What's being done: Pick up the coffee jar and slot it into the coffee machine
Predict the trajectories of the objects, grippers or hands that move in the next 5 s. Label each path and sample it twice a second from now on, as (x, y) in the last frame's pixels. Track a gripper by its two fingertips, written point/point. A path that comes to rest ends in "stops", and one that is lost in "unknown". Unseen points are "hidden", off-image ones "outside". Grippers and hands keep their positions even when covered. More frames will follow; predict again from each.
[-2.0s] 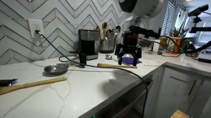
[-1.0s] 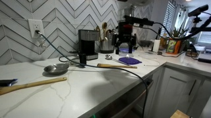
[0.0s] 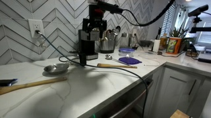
gripper: (100, 38)/(89, 40) (100, 38)/(89, 40) (97, 42)/(86, 44) (90, 47)/(79, 49) (88, 52)/(77, 54) (88, 53)/(76, 55) (87, 55)/(81, 56) (87, 53)/(80, 55) (85, 54)/(79, 55) (84, 55)/(79, 56) (83, 55)/(80, 56)

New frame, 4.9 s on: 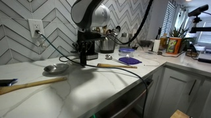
glass coffee jar with black handle: (77, 58) (79, 56) (83, 54) (88, 52) (93, 51) (95, 51) (95, 51) (95, 49) (94, 48) (93, 48) (92, 48)
gripper: (83, 55)/(80, 56) (85, 53)/(81, 54) (89, 50)/(86, 50) (95, 49)/(92, 50) (100, 49)/(97, 49) (102, 49)/(98, 49) (102, 49)/(98, 49) (102, 48)/(99, 48) (101, 46)/(98, 47) (99, 46)/(96, 47) (98, 46)/(95, 46)

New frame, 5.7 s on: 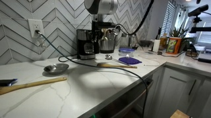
glass coffee jar with black handle: (90, 47) (88, 47) (87, 48) (85, 48) stops
gripper: (97, 45)/(94, 45) (94, 45)/(91, 45) (91, 45)/(87, 46) (91, 45)/(88, 46) (92, 45)/(89, 46) (91, 45)/(88, 46) (90, 45)/(87, 46) (90, 43)/(82, 43) (91, 45)/(81, 46) stops

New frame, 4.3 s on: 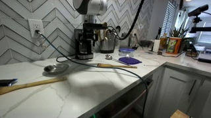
gripper: (93, 46)/(83, 47) (92, 47)/(82, 47) (91, 46)/(80, 46) (90, 46)/(79, 46) (90, 47)/(79, 46) (91, 48)/(82, 48) (89, 48)/(86, 48) (90, 48)/(90, 48) (89, 47)/(88, 47) stops

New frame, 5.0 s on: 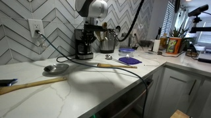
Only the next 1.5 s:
gripper: (88, 48)/(87, 48) (86, 45)/(86, 45) (93, 38)/(88, 39) (106, 27)/(95, 29)

